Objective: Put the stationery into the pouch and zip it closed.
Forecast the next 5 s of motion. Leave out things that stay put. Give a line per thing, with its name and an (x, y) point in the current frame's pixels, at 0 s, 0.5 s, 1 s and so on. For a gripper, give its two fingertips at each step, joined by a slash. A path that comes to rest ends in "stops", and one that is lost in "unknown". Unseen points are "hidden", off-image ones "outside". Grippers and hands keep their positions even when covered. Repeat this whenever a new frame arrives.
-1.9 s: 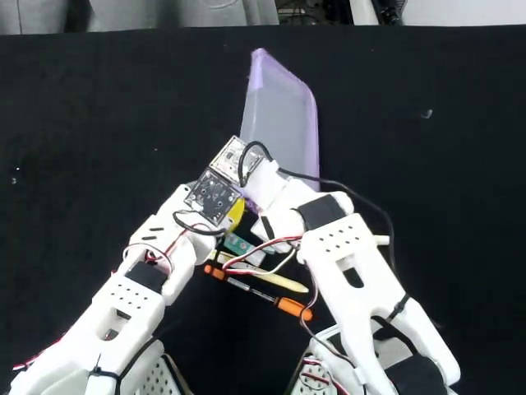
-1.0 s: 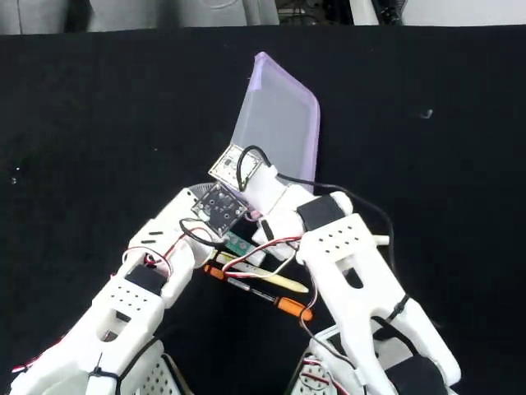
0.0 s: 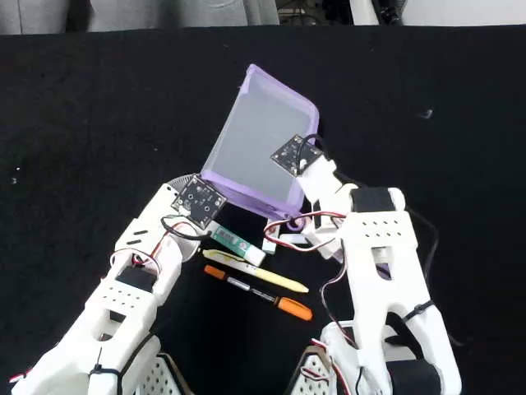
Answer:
purple mesh zipper pouch: (260, 144) (268, 146) (274, 148) (276, 144) (274, 142) (264, 141) (248, 139) (203, 135) (158, 131) (150, 135) (152, 134)
left gripper: (215, 207)/(201, 176) (224, 208)/(205, 179) (233, 208)/(209, 179) (235, 194)/(223, 166) (228, 183)/(223, 165) (218, 177)/(214, 165) (202, 168)/(198, 162) (158, 151)/(155, 144) (114, 135)/(112, 127) (108, 134)/(106, 126) (112, 131)/(110, 123)
right gripper: (304, 221)/(311, 217) (309, 222)/(316, 218) (312, 222)/(319, 218) (312, 222)/(319, 218) (313, 225)/(321, 217) (313, 231)/(328, 215) (312, 237)/(331, 214) (302, 240)/(323, 215) (291, 244)/(314, 216) (293, 245)/(308, 224) (297, 234)/(306, 221)

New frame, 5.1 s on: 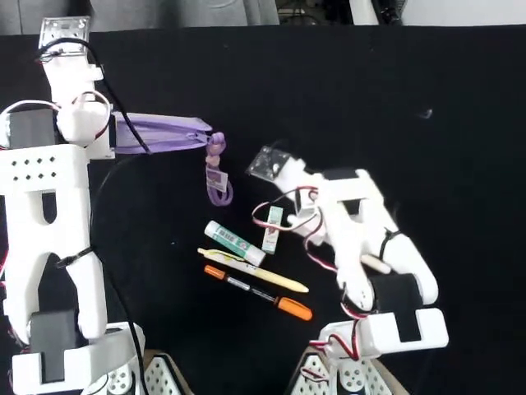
purple mesh zipper pouch: (153, 134) (191, 130) (194, 124) (194, 126) (197, 124) (200, 123) (202, 122) stops
pastel blue and white pen: (339, 244) (347, 193) hidden (258, 108) (242, 123) (226, 138) (214, 146) (212, 129) (211, 113) (218, 124) (268, 138)
left gripper: (113, 131)/(111, 123) (152, 123)/(151, 114) (154, 117)/(153, 109) (157, 121)/(156, 113) (159, 120)/(158, 112) (161, 119)/(160, 111) (162, 118)/(161, 110) stops
right gripper: (298, 231)/(306, 221) (302, 162)/(313, 152) (273, 118)/(289, 107) (234, 91)/(255, 78) (220, 112)/(242, 99) (206, 132)/(228, 121) (195, 143)/(214, 132) (189, 122)/(209, 110) (184, 96)/(202, 84) (193, 105)/(209, 95) (244, 114)/(261, 105)

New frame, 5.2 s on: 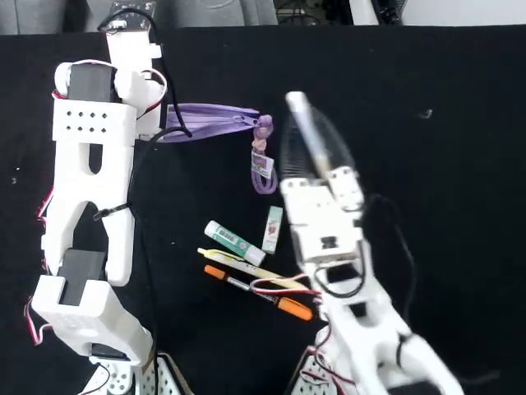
purple mesh zipper pouch: (205, 122) (181, 123) (182, 124) (182, 124) (182, 124) (182, 124) (182, 123) (182, 122) (182, 122) (184, 122) (188, 121)
pastel blue and white pen: (313, 144) (385, 177) hidden hidden hidden hidden hidden hidden (359, 217) (344, 173) (293, 119)
left gripper: (165, 119)/(164, 111) (142, 120)/(141, 112) (142, 121)/(141, 113) (142, 121)/(141, 113) (142, 121)/(141, 113) (142, 121)/(141, 113) (143, 122)/(142, 114) (144, 123)/(142, 114) (144, 123)/(142, 114) (146, 122)/(145, 114) (152, 120)/(151, 112)
right gripper: (290, 117)/(310, 108) (372, 155)/(390, 152) (339, 207)/(353, 202) (336, 213)/(351, 206) (333, 218)/(348, 210) (331, 222)/(346, 212) (329, 219)/(346, 209) (330, 214)/(346, 205) (334, 189)/(347, 182) (316, 140)/(331, 131) (267, 93)/(286, 82)

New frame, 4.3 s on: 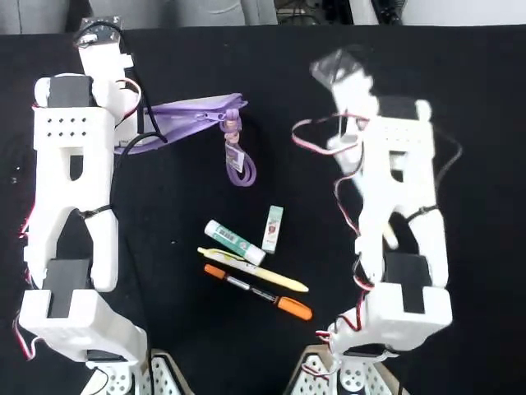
purple mesh zipper pouch: (182, 122) (186, 121) (190, 121) (192, 120) (192, 119) (191, 118) (191, 117) (192, 116) (186, 114) (166, 112) (136, 108)
pastel blue and white pen: (364, 194) (314, 141) (263, 87) (229, 62) (218, 79) (208, 95) (195, 107) (179, 113) (160, 117) (137, 120) (105, 120)
left gripper: (144, 123)/(142, 114) (150, 121)/(149, 112) (156, 119)/(155, 111) (159, 117)/(158, 109) (158, 116)/(157, 108) (157, 114)/(157, 106) (157, 114)/(156, 105) (157, 114)/(156, 105) (147, 113)/(146, 105) (122, 111)/(120, 103) (90, 110)/(87, 102)
right gripper: (335, 159)/(349, 151) (286, 112)/(304, 102) (237, 65)/(258, 53) (207, 45)/(229, 32) (204, 66)/(224, 53) (201, 88)/(220, 75) (196, 106)/(219, 90) (188, 122)/(224, 97) (195, 149)/(237, 117) (219, 196)/(253, 161) (212, 244)/(234, 216)

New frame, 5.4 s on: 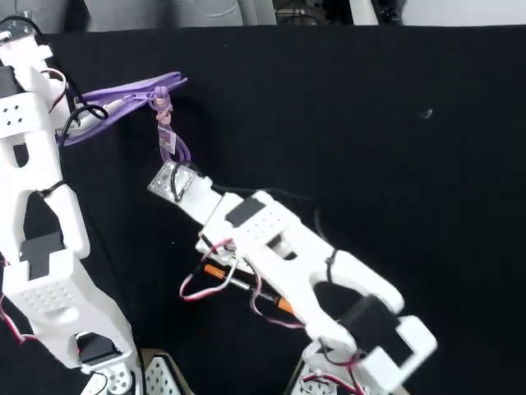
purple mesh zipper pouch: (121, 107) (121, 107) (121, 107) (156, 108) (191, 110) (211, 111) (209, 108) (204, 103) (207, 110) (212, 111) (212, 113)
pastel blue and white pen: (91, 118) (91, 118) (91, 118) (125, 119) (159, 120) (179, 121) (177, 122) (173, 121) (174, 125) (180, 128) (180, 128)
green and white glue stick: hidden (233, 247) (230, 252) (241, 207) (251, 163) (231, 133) (215, 116) (215, 115) (223, 100) (214, 104) (218, 121)
left gripper: (76, 109)/(73, 101) (76, 109)/(73, 101) (76, 109)/(73, 101) (118, 108)/(115, 100) (159, 107)/(157, 99) (181, 108)/(180, 100) (180, 107)/(179, 99) (178, 106)/(177, 98) (178, 107)/(177, 99) (184, 108)/(183, 99) (184, 108)/(183, 100)
right gripper: (210, 243)/(230, 218) (208, 245)/(225, 225) (209, 249)/(219, 234) (218, 201)/(236, 184) (227, 153)/(252, 135) (208, 124)/(235, 106) (193, 107)/(217, 90) (194, 106)/(216, 89) (202, 88)/(226, 72) (195, 95)/(219, 79) (202, 119)/(223, 103)

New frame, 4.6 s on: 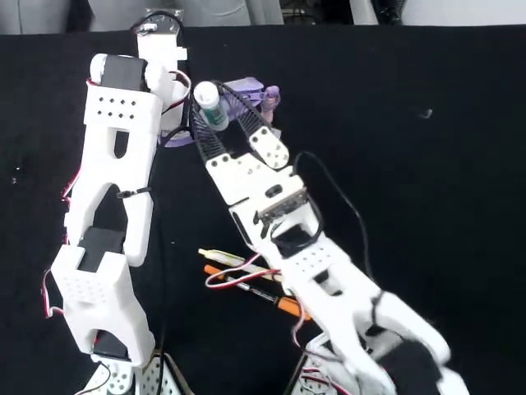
purple mesh zipper pouch: (213, 111) (212, 114) (211, 116) (208, 115) (202, 113) (180, 112) (164, 111) (161, 111) (161, 111) (164, 111) (168, 111)
pastel blue and white pen: (181, 128) (180, 128) (179, 128) (177, 128) (170, 127) (146, 125) (131, 124) (128, 124) (128, 124) (132, 125) (136, 125)
green and white glue stick: (211, 105) (219, 124) (228, 143) (206, 130) (178, 114) (156, 116) (141, 115) (138, 114) (138, 114) (140, 115) (143, 115)
small green and white eraser: hidden hidden hidden hidden hidden (272, 230) (272, 230) (272, 230) (272, 230) (274, 230) (287, 215)
left gripper: (185, 108)/(184, 100) (183, 108)/(183, 100) (182, 108)/(181, 100) (180, 107)/(179, 99) (172, 107)/(171, 99) (143, 108)/(141, 99) (125, 108)/(124, 100) (122, 108)/(121, 100) (122, 108)/(121, 100) (125, 108)/(123, 100) (130, 108)/(129, 100)
right gripper: (193, 98)/(216, 82) (204, 124)/(225, 108) (214, 150)/(234, 135) (212, 140)/(239, 120) (217, 129)/(251, 105) (259, 150)/(296, 130) (271, 177)/(308, 164) (264, 209)/(297, 205) (262, 218)/(289, 219) (269, 217)/(287, 221) (284, 199)/(301, 205)

